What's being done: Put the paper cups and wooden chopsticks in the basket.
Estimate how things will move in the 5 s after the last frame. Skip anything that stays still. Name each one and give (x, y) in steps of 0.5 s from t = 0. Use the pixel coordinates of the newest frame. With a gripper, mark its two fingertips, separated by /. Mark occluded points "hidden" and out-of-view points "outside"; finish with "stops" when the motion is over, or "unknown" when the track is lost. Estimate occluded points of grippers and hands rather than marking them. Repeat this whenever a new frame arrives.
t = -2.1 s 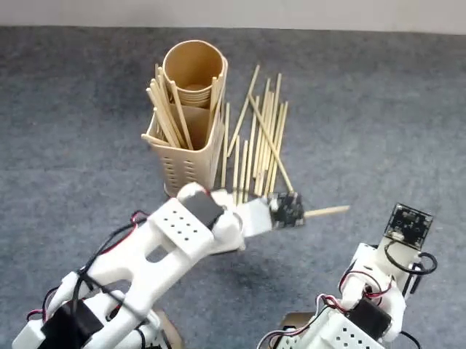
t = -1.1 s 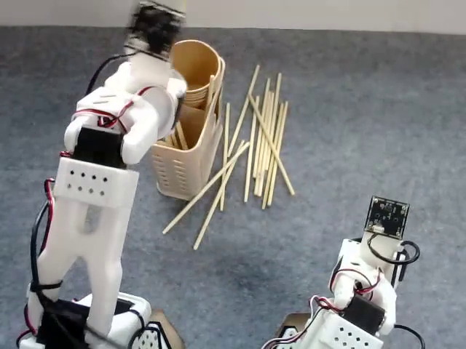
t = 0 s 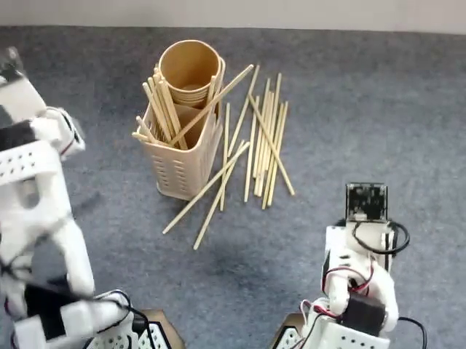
wooden chopstick: (212, 105) (209, 104) (201, 99) (191, 111) (174, 133) stops
wooden chopstick: (278, 153) (278, 153) (278, 153) (278, 153) (278, 153) (278, 152) (277, 149) (279, 148) (289, 141) (288, 115) (231, 91)
wooden chopstick: (272, 145) (272, 145) (272, 145) (272, 145) (272, 145) (270, 145) (267, 146) (265, 146) (261, 147) stops
left gripper: (52, 144)/(67, 141) (76, 158)/(86, 154) (86, 164)/(97, 160) stops
right gripper: (344, 221)/(352, 222) (310, 138)/(323, 137) (244, 68)/(260, 65) (259, 77)/(277, 76) (282, 97)/(303, 97) (275, 128)/(297, 127) (273, 141)/(293, 139) (274, 145)/(291, 143) (285, 142)/(292, 142) (285, 116)/(291, 116) (228, 92)/(234, 91)

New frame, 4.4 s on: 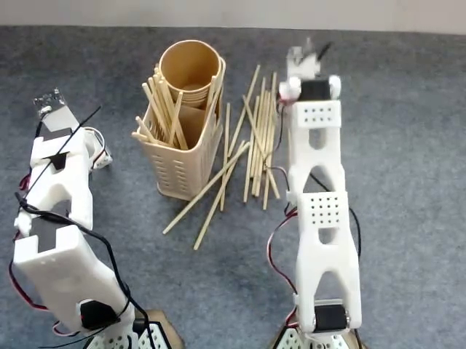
wooden chopstick: (299, 120) (242, 96) (185, 72) (166, 72) (169, 79) (168, 77) (168, 77) (168, 77) (168, 77) (168, 77) (166, 103)
right gripper: (296, 121)/(302, 121) (239, 97)/(246, 96) (182, 73)/(189, 72) (163, 71)/(170, 69) (168, 87)/(182, 83) (177, 126)/(197, 120) (188, 154)/(209, 147) (157, 154)/(178, 144) (173, 183)/(191, 174) (165, 131)/(181, 124) (182, 125)/(199, 118)

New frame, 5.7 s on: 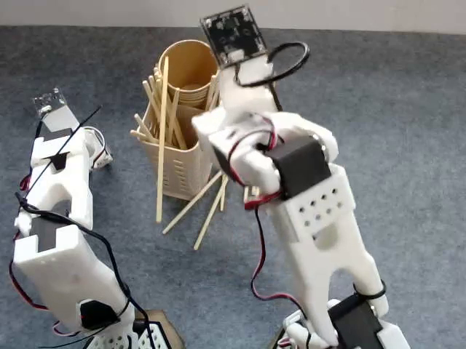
wooden chopstick: (162, 140) (155, 186) (152, 205) stops
left gripper: (89, 167)/(100, 162) (44, 146)/(59, 144) (70, 172)/(86, 173) (132, 218)/(147, 224) (135, 223)/(149, 229) (109, 218)/(124, 219) (85, 219)/(100, 216) (76, 221)/(90, 216) (71, 221)/(86, 215) stops
right gripper: (208, 116)/(224, 111) (291, 177)/(304, 174) (312, 212)/(323, 210) (296, 226)/(305, 224) (293, 222)/(303, 220) (266, 196)/(280, 192) (251, 177)/(270, 172) (255, 168)/(276, 163) (262, 163)/(282, 158) (269, 160)/(287, 157) (275, 163)/(291, 160)

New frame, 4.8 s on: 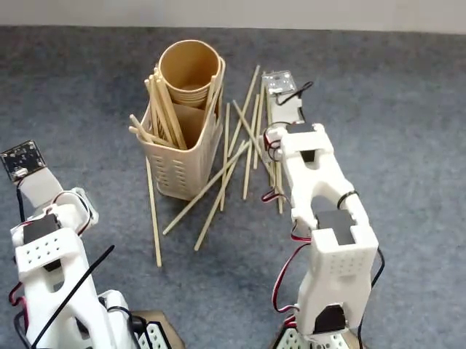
wooden chopstick: (277, 159) (278, 159) (279, 160) (279, 160) (284, 159) (280, 73) (245, 78) (203, 112) (186, 125) stops
right gripper: (275, 162)/(291, 159) (275, 165)/(292, 162) (276, 166)/(292, 163) (273, 165)/(288, 162) (281, 163)/(289, 162) (277, 77)/(284, 76) (240, 69)/(256, 62) (196, 86)/(222, 71) (206, 119)/(234, 106) (253, 164)/(276, 158) (263, 162)/(277, 158)

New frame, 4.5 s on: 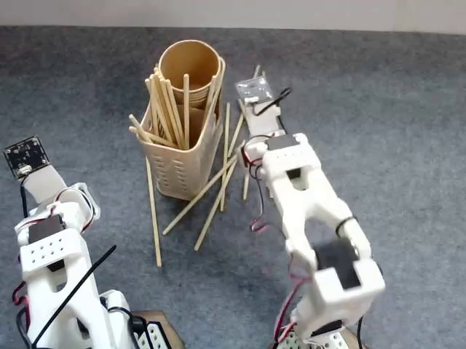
wooden chopstick: (186, 125) (186, 125) (186, 125) (186, 125) (186, 125) (192, 127) (201, 129) stops
wooden chopstick: (261, 151) (266, 147) (269, 129) (247, 63) (171, 53) (168, 87) (177, 128) stops
wooden chopstick: (259, 121) (259, 121) (259, 121) (259, 121) (259, 121) (259, 121) (259, 121) (259, 121) (259, 121) (255, 123) (214, 102)
right gripper: (253, 164)/(276, 158) (263, 162)/(277, 158) (269, 144)/(277, 143) (244, 75)/(252, 72) (166, 59)/(175, 54) (164, 81)/(183, 71) (200, 112)/(229, 96) (243, 151)/(268, 143) (248, 169)/(270, 163) (260, 165)/(270, 162) (224, 144)/(232, 140)

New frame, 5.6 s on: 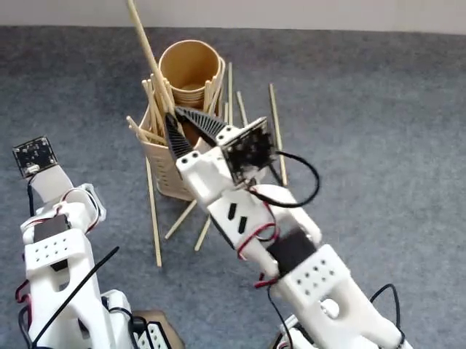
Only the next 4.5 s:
wooden chopstick: (155, 69) (154, 86) (170, 127) stops
left gripper: (79, 219)/(93, 213) (79, 219)/(93, 213) (79, 219)/(93, 213) (67, 205)/(82, 201) (57, 166)/(73, 162) (61, 131)/(79, 130) (102, 141)/(125, 147) (87, 148)/(110, 155) (98, 130)/(119, 133) (103, 172)/(130, 182)
right gripper: (167, 114)/(175, 108) (165, 112)/(173, 106) (172, 100)/(181, 91) (261, 151)/(272, 147) (278, 181)/(289, 179) (277, 201)/(288, 199) (277, 201)/(288, 198) (277, 201)/(287, 198) stops

